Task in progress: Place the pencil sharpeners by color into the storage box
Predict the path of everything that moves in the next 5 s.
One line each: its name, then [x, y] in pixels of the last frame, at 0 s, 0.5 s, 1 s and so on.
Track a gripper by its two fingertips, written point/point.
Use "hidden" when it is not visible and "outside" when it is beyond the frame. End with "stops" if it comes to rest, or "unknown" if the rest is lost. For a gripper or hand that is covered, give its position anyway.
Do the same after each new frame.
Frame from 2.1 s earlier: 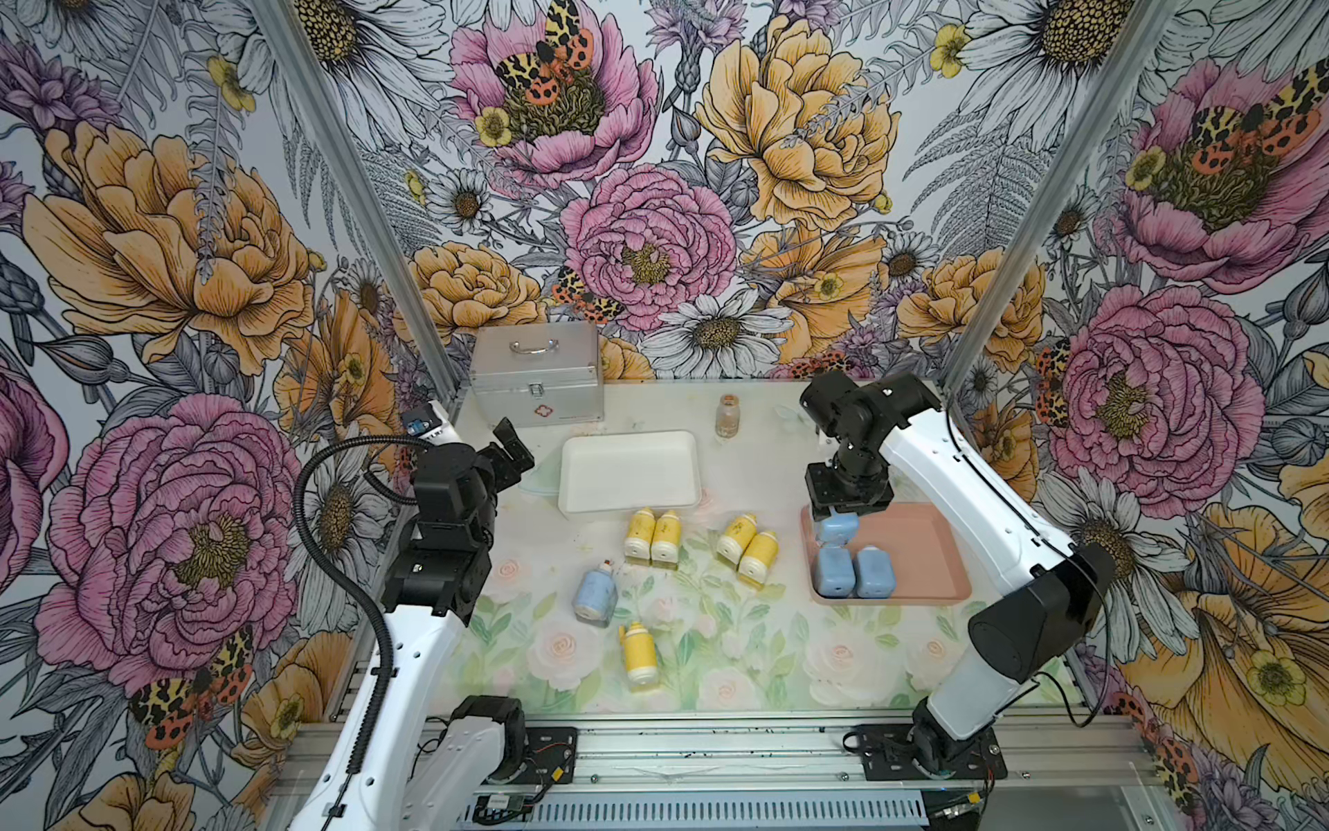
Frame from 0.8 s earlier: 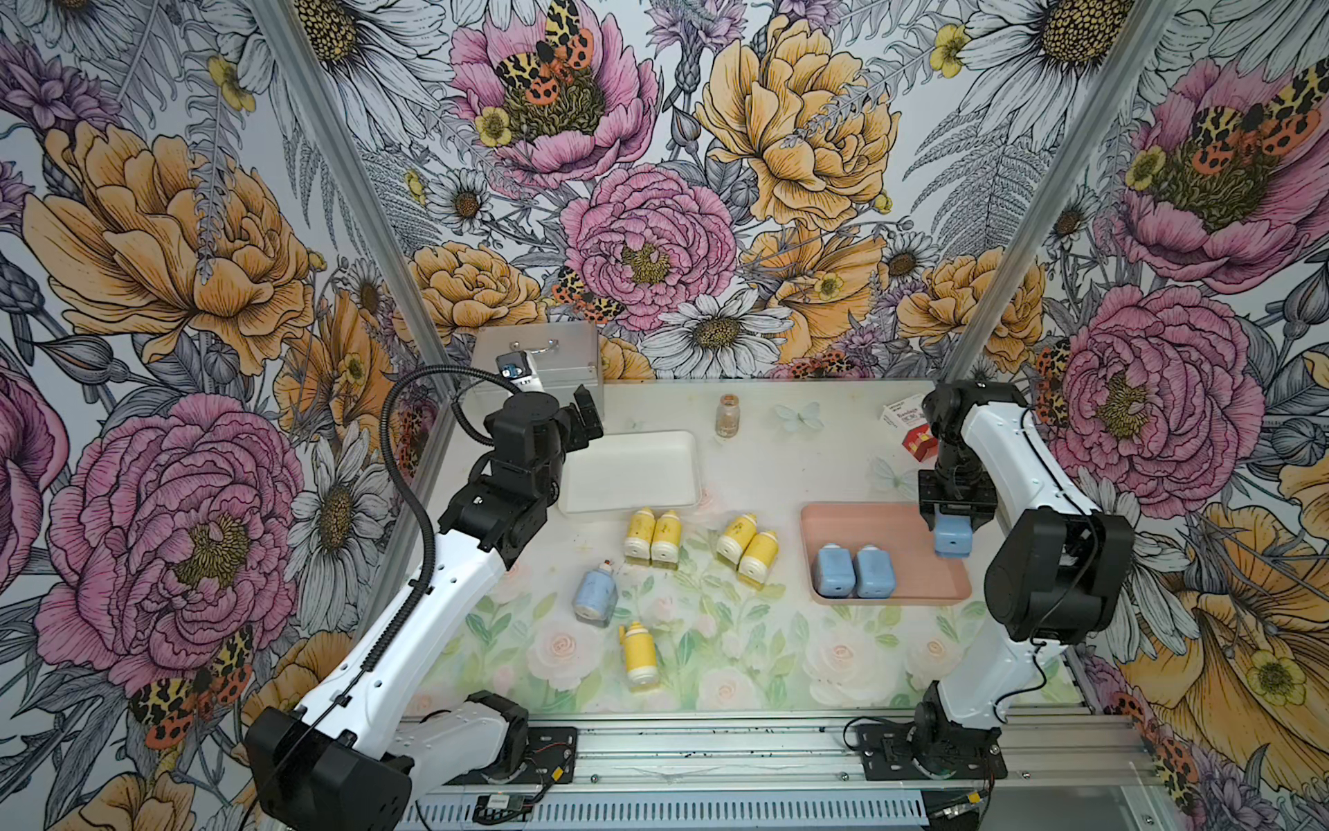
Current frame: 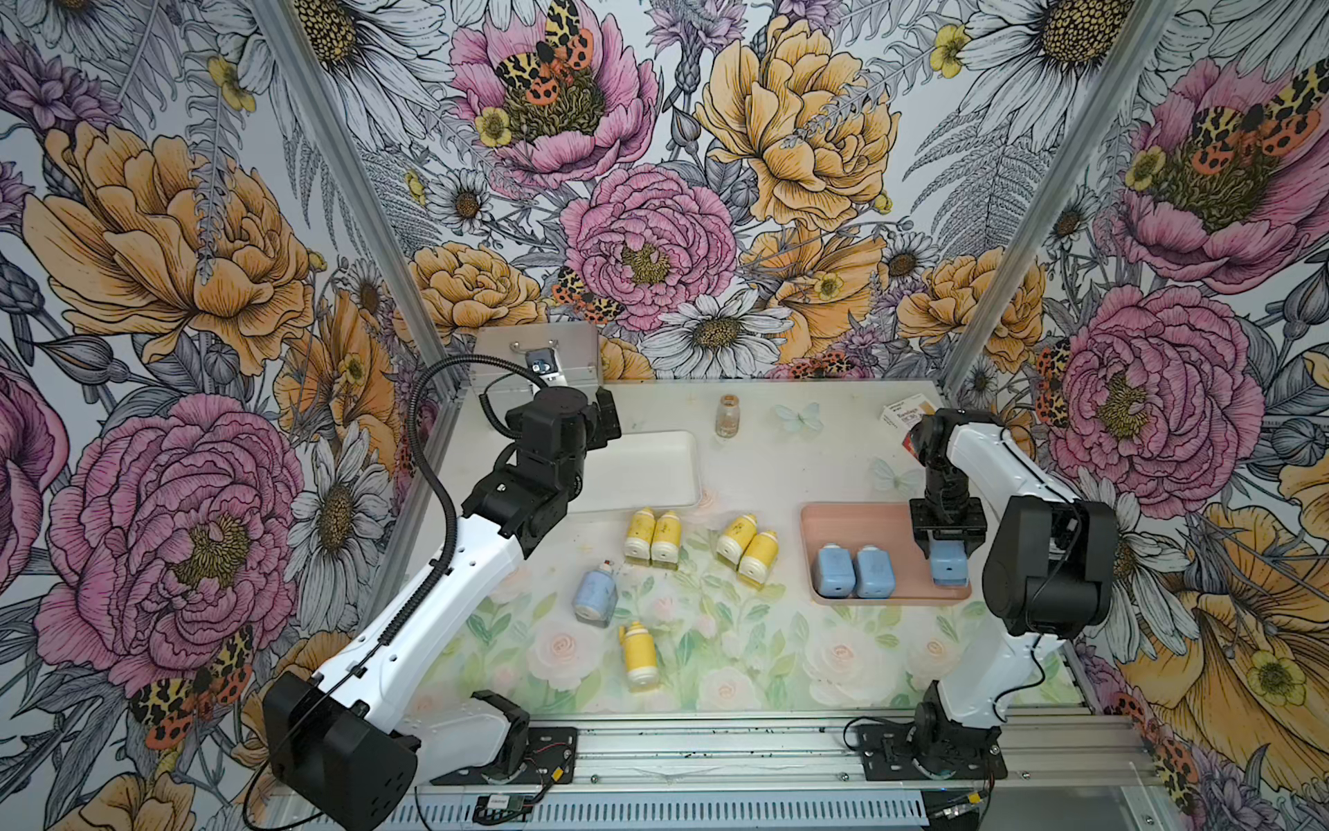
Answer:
left gripper: [604, 388]/[619, 434] [617, 393]/[629, 438] [620, 393]/[632, 439] [623, 394]/[635, 440] [625, 394]/[638, 440] [624, 394]/[636, 439] [617, 399]/[630, 445] [572, 403]/[591, 449] [510, 415]/[537, 462] [480, 426]/[511, 474] [466, 433]/[500, 481]
right gripper: [926, 553]/[968, 553] [920, 555]/[961, 555] [923, 557]/[965, 557] [926, 559]/[969, 559] [928, 561]/[973, 561] [927, 559]/[978, 557] [923, 547]/[977, 545] [890, 507]/[944, 506] [796, 483]/[850, 479] [711, 501]/[765, 497] [651, 532]/[705, 532]

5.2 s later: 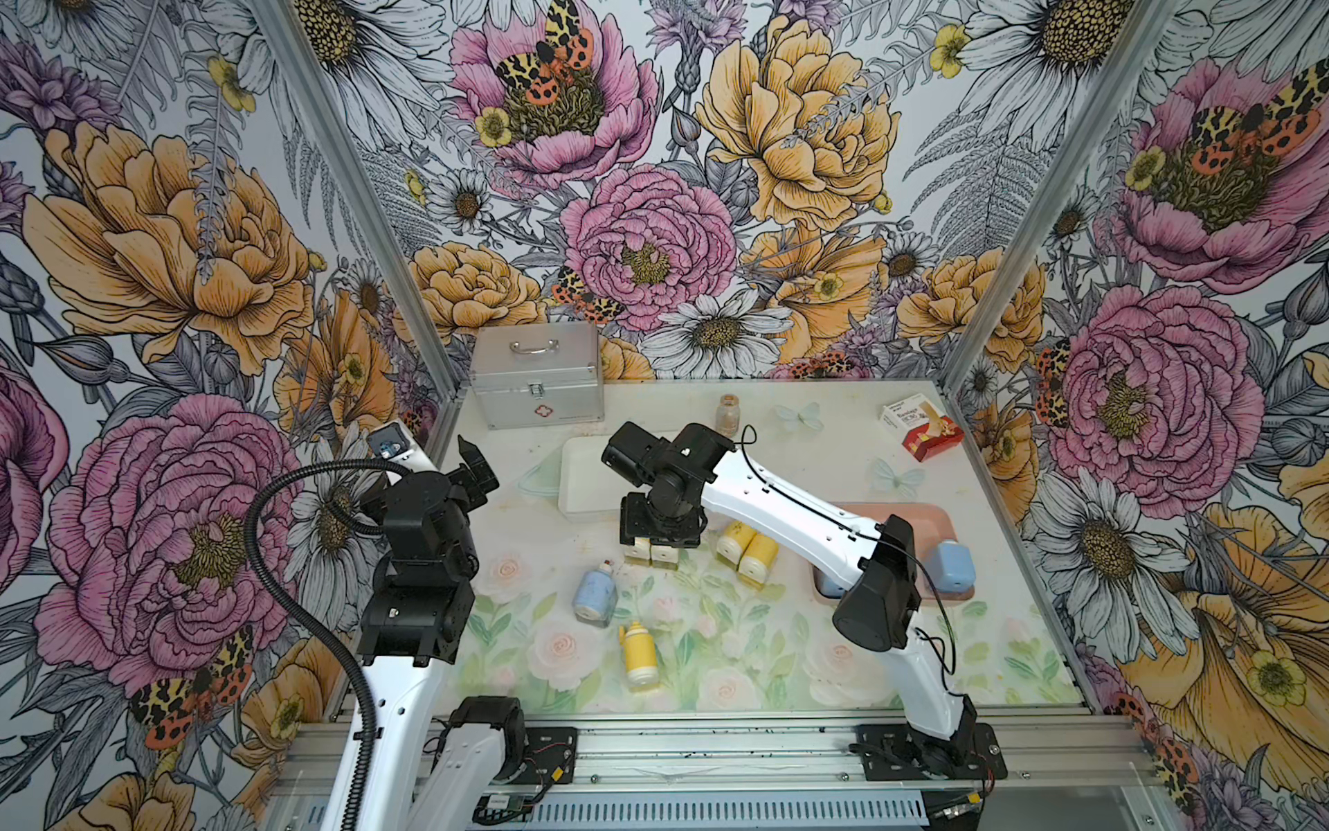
blue pencil sharpener: [596, 594] [596, 594] [596, 594] [596, 594] [596, 594] [596, 594] [600, 589] [605, 581] [609, 578] [613, 578] [644, 559]
right gripper: [627, 544]/[681, 546] [582, 578]/[635, 582] [569, 594]/[623, 599] [568, 594]/[621, 600] [571, 593]/[619, 598] [574, 592]/[617, 595] [581, 587]/[620, 588] [586, 581]/[626, 579] [591, 580]/[629, 574] [596, 580]/[633, 571] [627, 561]/[667, 553]

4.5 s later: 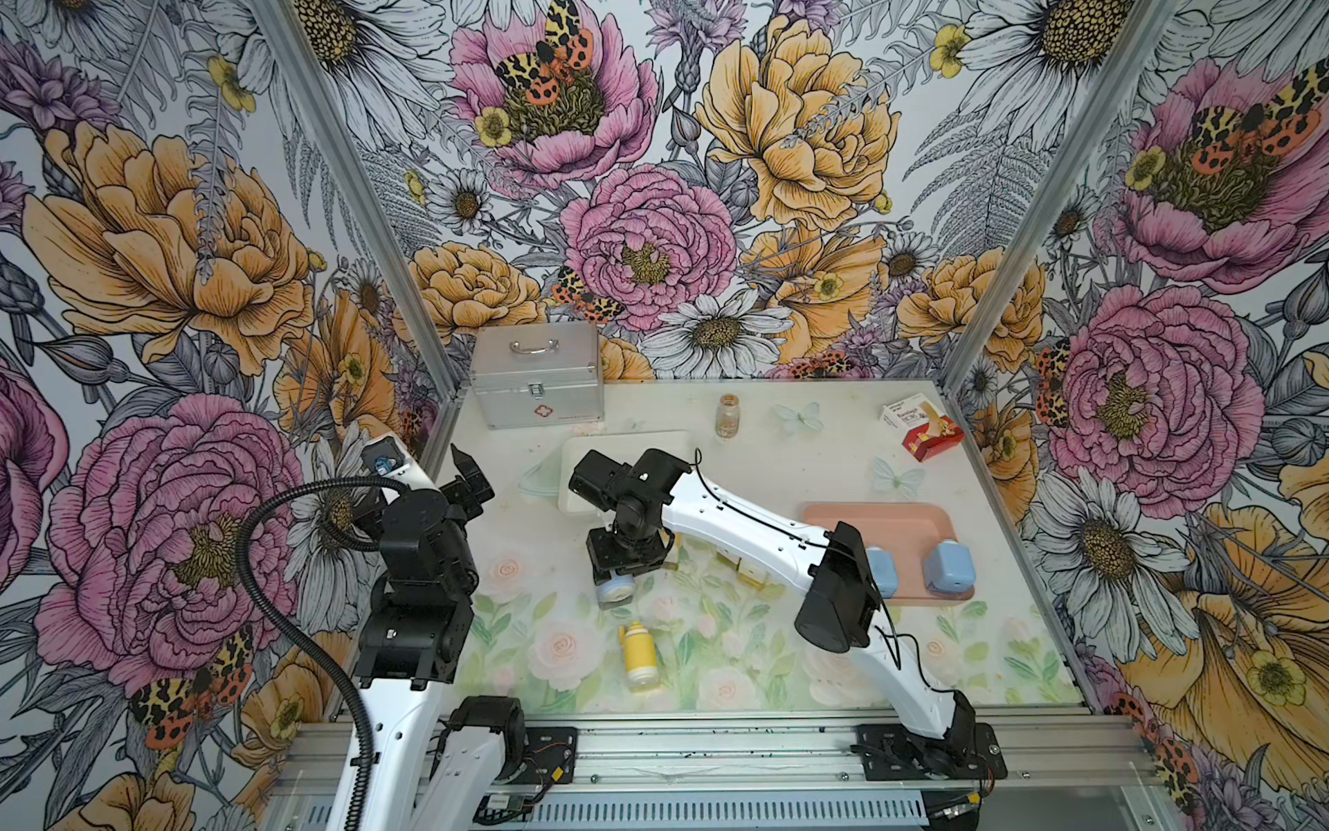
blue pencil sharpener: [613, 578] [644, 559] [766, 521] [867, 524] [915, 537] [921, 551] [916, 556] [918, 559] stops
left gripper: [453, 447]/[492, 497] [455, 447]/[494, 497] [461, 447]/[498, 497] [472, 445]/[506, 497] stops
right gripper: [596, 580]/[633, 571] [627, 561]/[667, 553] [750, 521]/[789, 515] [848, 524]/[890, 520] [895, 536]/[938, 534] [903, 546]/[944, 547] [899, 550]/[939, 552] stops

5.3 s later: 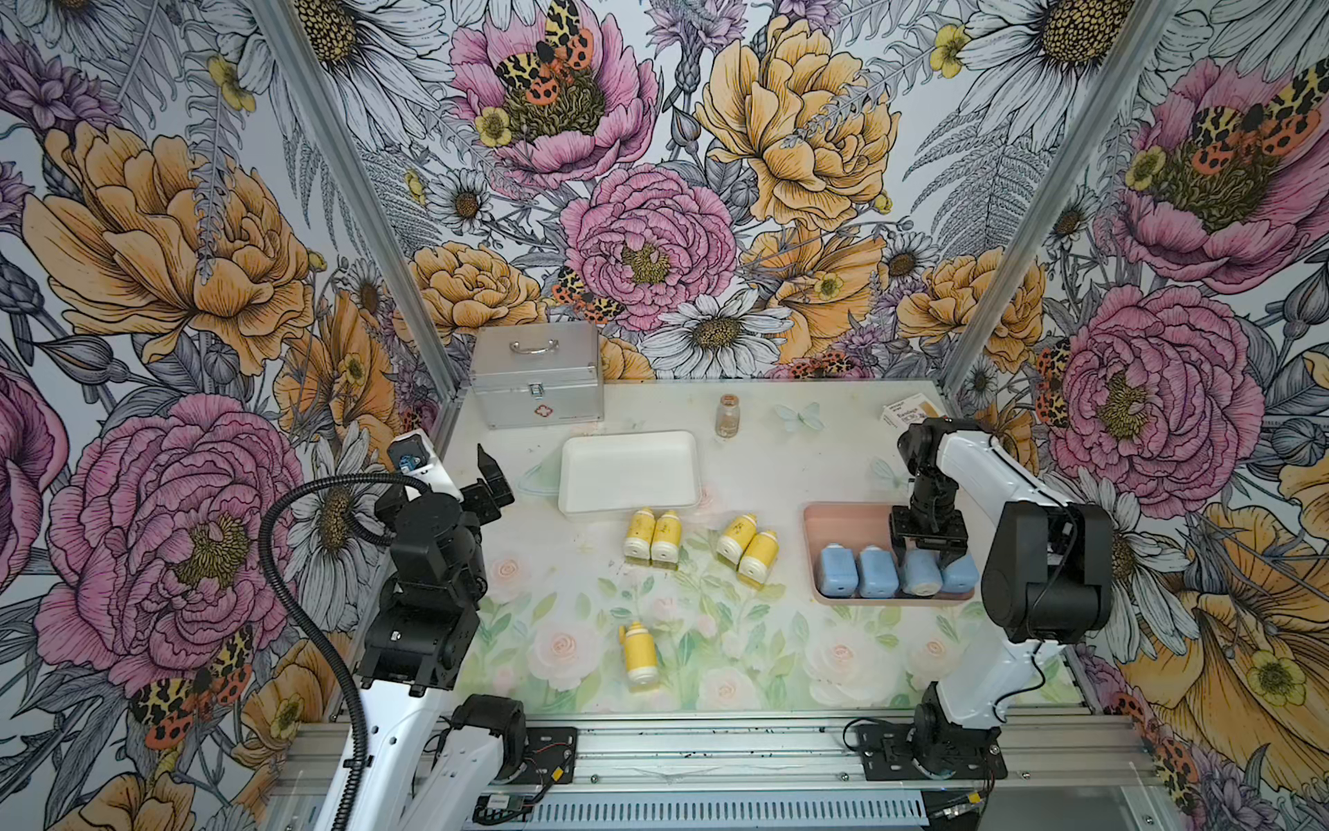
left gripper: [480, 445]/[513, 499] [478, 445]/[511, 499] [485, 445]/[516, 499] [512, 440]/[535, 490] [552, 440]/[567, 480] [582, 473]/[609, 482] [587, 494]/[622, 494] [602, 503]/[640, 504] [615, 516]/[652, 519] [620, 528]/[657, 533] [621, 535]/[658, 539]
right gripper: [897, 557]/[949, 561] [899, 540]/[949, 540] [866, 509]/[918, 507] [830, 501]/[882, 499] [812, 496]/[864, 495] [796, 496]/[848, 494] [787, 497]/[839, 496] [784, 499]/[834, 499] [783, 505]/[834, 503] stops

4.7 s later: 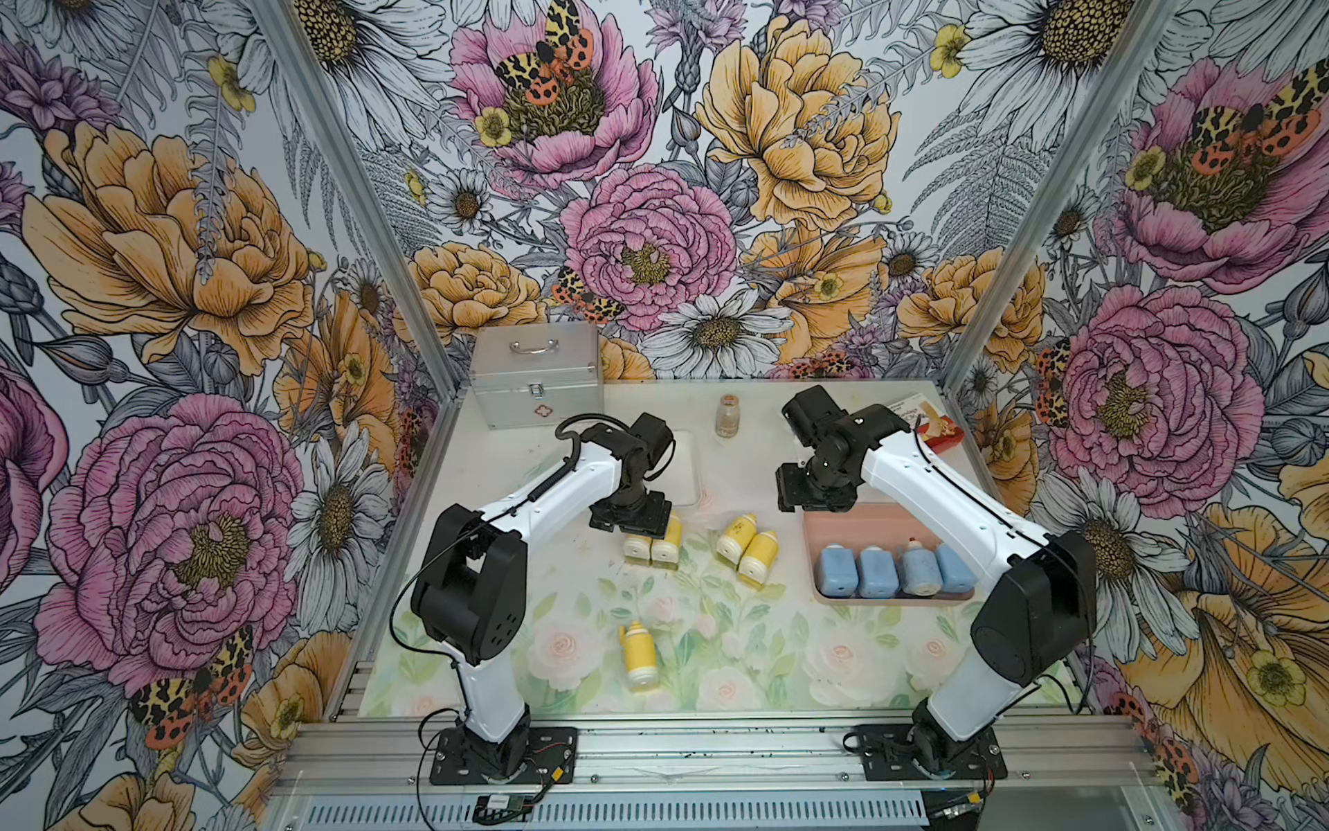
yellow pencil sharpener: [640, 536] [638, 538] [636, 540] [635, 536] [611, 513] [576, 482] stops
left gripper: [621, 532]/[658, 536] [621, 536]/[658, 540] [621, 538]/[654, 542] [621, 534]/[652, 538] [595, 512]/[628, 516] [559, 480]/[593, 478] [564, 480]/[598, 476] [561, 482]/[595, 478] stops

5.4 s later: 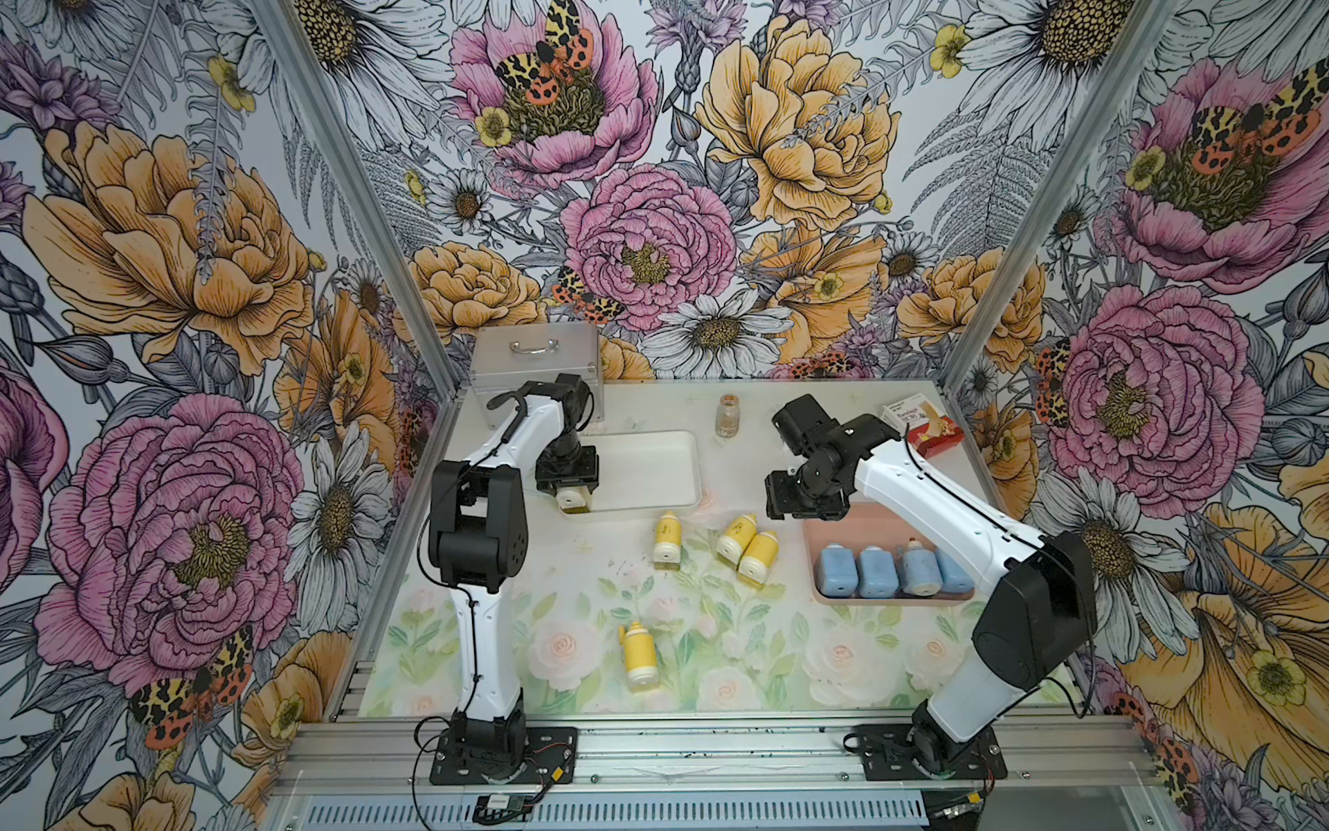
left gripper: [552, 490]/[596, 488] [552, 490]/[596, 488] [552, 488]/[596, 486] [559, 476]/[602, 473] [571, 468]/[613, 464] [631, 528]/[671, 530] [649, 548]/[691, 552] stops

